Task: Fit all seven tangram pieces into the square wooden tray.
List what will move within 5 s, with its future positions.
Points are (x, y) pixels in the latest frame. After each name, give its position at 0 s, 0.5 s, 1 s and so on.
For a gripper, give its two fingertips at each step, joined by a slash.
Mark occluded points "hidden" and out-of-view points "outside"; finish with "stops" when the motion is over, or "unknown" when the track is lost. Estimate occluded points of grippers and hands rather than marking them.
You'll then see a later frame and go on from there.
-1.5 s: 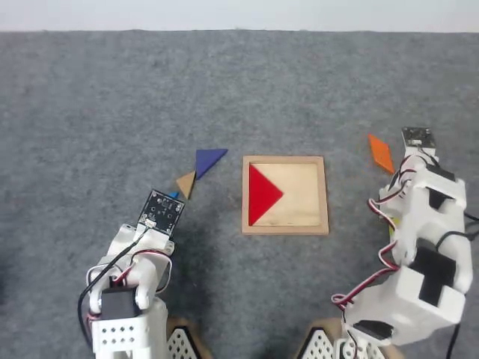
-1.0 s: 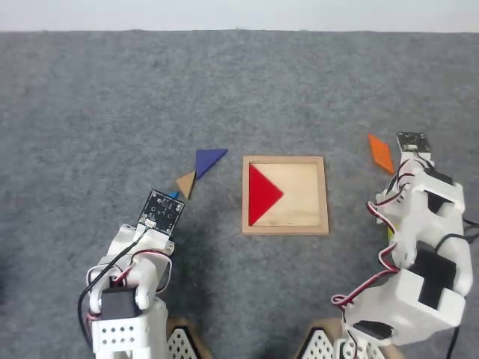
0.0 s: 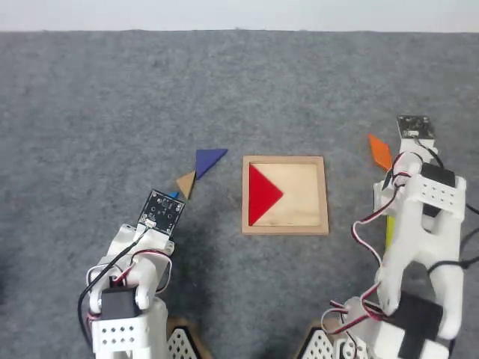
large yellow triangle: (399, 221) (398, 221) (396, 222) (395, 222) (395, 222) (393, 221) (389, 218) (382, 206) (383, 205) (385, 205) (388, 206)
right gripper: (389, 202)/(410, 202) (389, 209)/(409, 209) (388, 216)/(408, 216) (387, 210)/(408, 210) (389, 209)/(411, 209) (387, 213)/(408, 212) (382, 215)/(404, 214) (375, 205)/(398, 203) (374, 205)/(396, 202) (375, 207)/(397, 202) (377, 209)/(400, 205)

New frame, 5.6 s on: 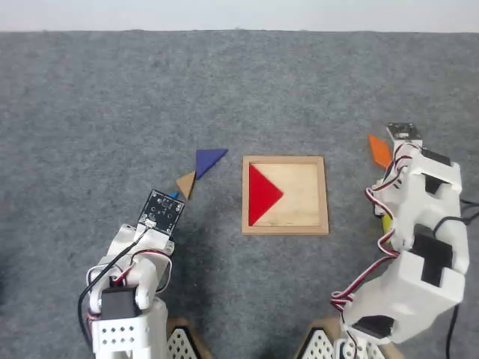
large yellow triangle: (391, 207) (391, 208) (391, 208) (391, 209) (391, 206) (394, 202) (395, 195) (393, 192) (395, 191) (393, 195) (387, 203)
right gripper: (379, 212)/(403, 207) (380, 211)/(404, 207) (381, 209)/(405, 207) (380, 206)/(403, 204) (380, 205)/(402, 203) (381, 208)/(403, 206) (386, 203)/(406, 201) (384, 198)/(404, 195) (382, 191)/(402, 187) (381, 193)/(402, 190) (376, 197)/(397, 194)

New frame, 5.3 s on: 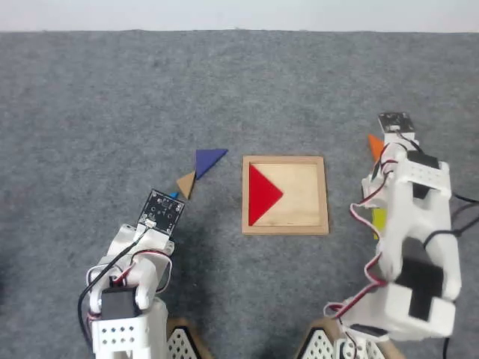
large yellow triangle: (383, 207) (349, 191) (313, 180) (297, 172) (281, 162) (280, 162) (282, 165) stops
right gripper: (373, 199)/(394, 197) (338, 183)/(359, 183) (300, 171)/(321, 175) (288, 161)/(306, 170) (275, 150)/(290, 164) (274, 150)/(289, 165) (278, 156)/(294, 163) (281, 161)/(300, 161) (282, 164)/(300, 161) (279, 166)/(298, 162) (277, 168)/(296, 163)

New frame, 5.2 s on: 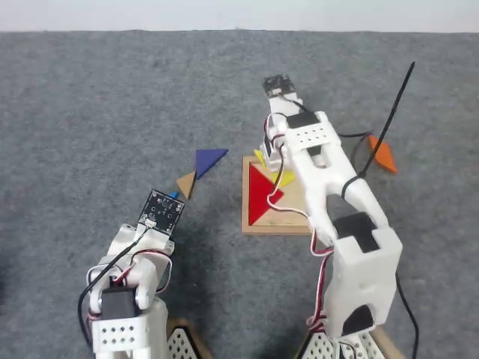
orange parallelogram: (382, 153) (382, 153) hidden hidden hidden hidden hidden (387, 209) (397, 218) hidden (403, 218)
right gripper: (276, 168)/(295, 163) (280, 163)/(299, 158) (325, 171)/(346, 168) (361, 164)/(382, 163) (366, 155)/(388, 152) (366, 167)/(388, 164) (370, 186)/(391, 182) (374, 201)/(395, 198) (382, 206)/(403, 205) (368, 214)/(390, 212) (393, 214)/(414, 215)

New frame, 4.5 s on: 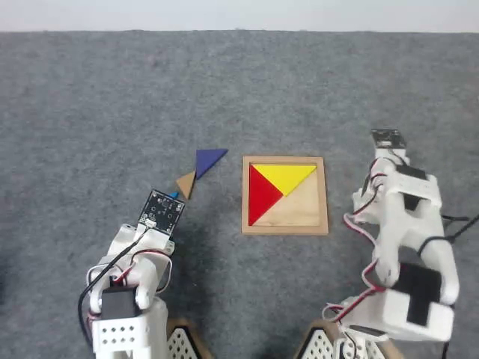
orange parallelogram: hidden (403, 218) (404, 219) hidden (407, 214) (416, 216) (427, 218) hidden hidden hidden (347, 200)
right gripper: (368, 214)/(390, 212) (393, 214)/(414, 215) (394, 206)/(415, 208) (387, 204)/(409, 205) (396, 208)/(417, 210) (408, 212)/(429, 216) (421, 215)/(439, 221) (414, 218)/(433, 224) (406, 212)/(423, 215) (376, 203)/(393, 203) (346, 195)/(363, 192)

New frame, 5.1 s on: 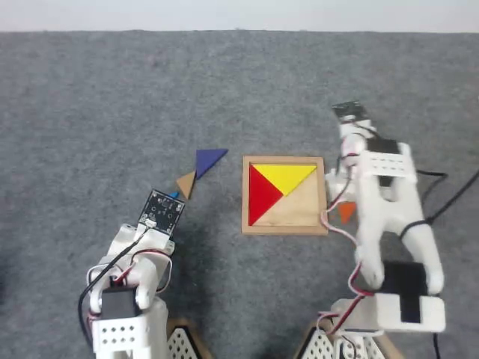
orange parallelogram: (347, 200) (333, 199) (319, 198) (308, 196) (308, 191) stops
right gripper: (341, 193)/(357, 189) (326, 191)/(343, 188) (312, 189)/(329, 187) (301, 188)/(318, 185) (304, 188)/(321, 185) (314, 183)/(330, 181) (304, 194)/(320, 190) (307, 192)/(323, 189) (312, 183)/(327, 181) (310, 183)/(325, 181) (306, 186)/(322, 183)

